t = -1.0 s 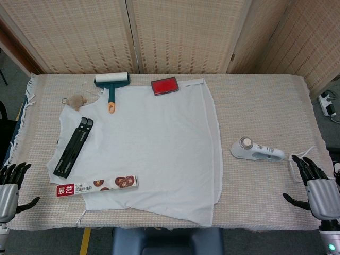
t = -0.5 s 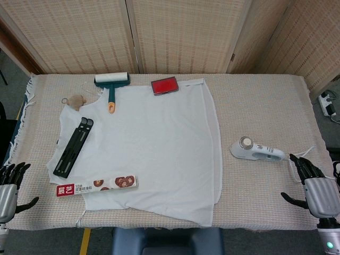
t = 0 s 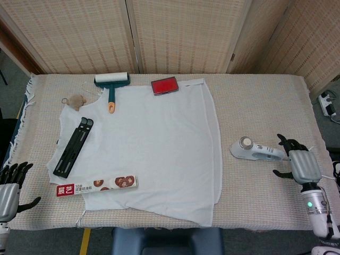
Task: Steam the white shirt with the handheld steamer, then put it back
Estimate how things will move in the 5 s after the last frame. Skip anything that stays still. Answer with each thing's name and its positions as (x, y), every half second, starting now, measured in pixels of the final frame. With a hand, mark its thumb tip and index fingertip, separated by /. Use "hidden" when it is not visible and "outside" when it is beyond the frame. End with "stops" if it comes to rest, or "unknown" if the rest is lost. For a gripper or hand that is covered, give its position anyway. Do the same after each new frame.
white handheld steamer: (256, 151) (256, 151) (256, 151) (255, 151) (253, 151) (246, 147) (223, 135) (195, 137) (195, 138) (203, 133) (191, 133)
left robot hand: (41, 197)/(33, 164) (44, 198)/(38, 164) (42, 198)/(36, 165) (45, 196)/(39, 163) (52, 190)/(48, 157) (77, 164)/(81, 145) (123, 160)/(126, 148) (139, 163)/(143, 144) (143, 167)/(147, 149) stops
right robot hand: (273, 171)/(277, 134) (266, 160)/(267, 142) (264, 156)/(265, 145) (261, 156)/(263, 147) (257, 156)/(259, 147) (251, 152)/(253, 141) (228, 141)/(229, 130) (201, 141)/(201, 130) (200, 142)/(199, 132) (208, 138)/(208, 127) (196, 136)/(195, 126)

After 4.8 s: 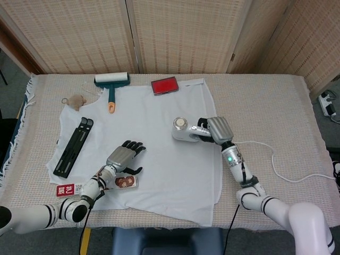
white handheld steamer: (193, 132) (186, 133) (203, 127) (210, 123) (187, 127) (212, 123) (192, 139) (189, 148) (213, 143) (237, 140) (251, 142)
left robot hand: (142, 167)/(146, 148) (143, 169)/(147, 150) (142, 169)/(146, 150) (141, 169)/(146, 149) (141, 169)/(145, 149) (140, 169)/(144, 150) (139, 169)/(143, 149) (139, 169)/(143, 150) (139, 169)/(143, 149) (138, 164)/(142, 142) (129, 158)/(130, 135)
right robot hand: (199, 136)/(198, 125) (192, 137)/(190, 127) (208, 131)/(208, 121) (215, 127)/(216, 117) (192, 130)/(192, 120) (216, 127)/(218, 116) (197, 141)/(196, 130) (195, 150)/(192, 140) (219, 146)/(217, 135) (243, 142)/(245, 132) (259, 146)/(258, 122)

